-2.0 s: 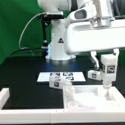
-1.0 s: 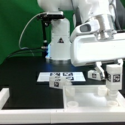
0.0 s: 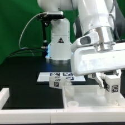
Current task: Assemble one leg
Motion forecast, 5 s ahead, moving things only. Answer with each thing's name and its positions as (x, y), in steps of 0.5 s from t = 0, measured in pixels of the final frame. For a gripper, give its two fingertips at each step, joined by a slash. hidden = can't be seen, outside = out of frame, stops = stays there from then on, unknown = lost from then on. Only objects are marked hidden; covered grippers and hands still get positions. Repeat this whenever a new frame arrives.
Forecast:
gripper: (106, 88)/(115, 86) (106, 90)/(115, 88) (101, 85)/(121, 82) (105, 85)/outside (106, 88)/(122, 84) (107, 87)/(118, 86) (108, 88)/(118, 89) (108, 87)/(118, 89) (101, 88)/(124, 87) (105, 89)/(123, 84) (110, 88)/(119, 86)

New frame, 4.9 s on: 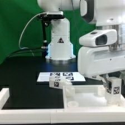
gripper: (109, 88)/(120, 85) (108, 88)/(118, 87) (108, 87)/(117, 89) (101, 87)/(124, 87) (101, 86)/(124, 83) (107, 87)/(119, 84) (107, 87)/(118, 86) (108, 86)/(116, 87) (108, 85)/(116, 87) (103, 86)/outside (102, 89)/(124, 85)

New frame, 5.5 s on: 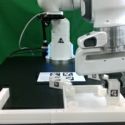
gripper: (107, 88)/(120, 87) (107, 87)/(118, 88) (108, 87)/(115, 89) (101, 87)/(124, 88) (103, 88)/outside (105, 92)/outside (110, 90)/(120, 90) (106, 89)/(116, 91) (106, 88)/(113, 91) (109, 87)/(111, 90) (105, 86)/(123, 91)

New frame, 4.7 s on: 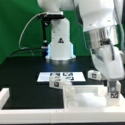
white table leg with tags: (114, 95) (114, 95) (114, 95) (114, 95) (114, 95) (114, 95) (114, 95) (113, 95) (112, 95) (110, 95) (108, 95)
white square tabletop: (93, 98) (93, 98) (93, 98) (93, 98) (93, 98) (93, 98) (92, 98) (92, 98) (91, 98) (90, 97) (88, 97)
gripper: (108, 86)/(112, 91) (104, 87)/(124, 91) (102, 89)/outside (108, 89)/(118, 90) (109, 88)/(116, 91) (111, 88)/(114, 91) (110, 87)/(115, 93) (105, 87)/(124, 92) (101, 89)/outside (105, 89)/(116, 90) (103, 89)/(114, 90)

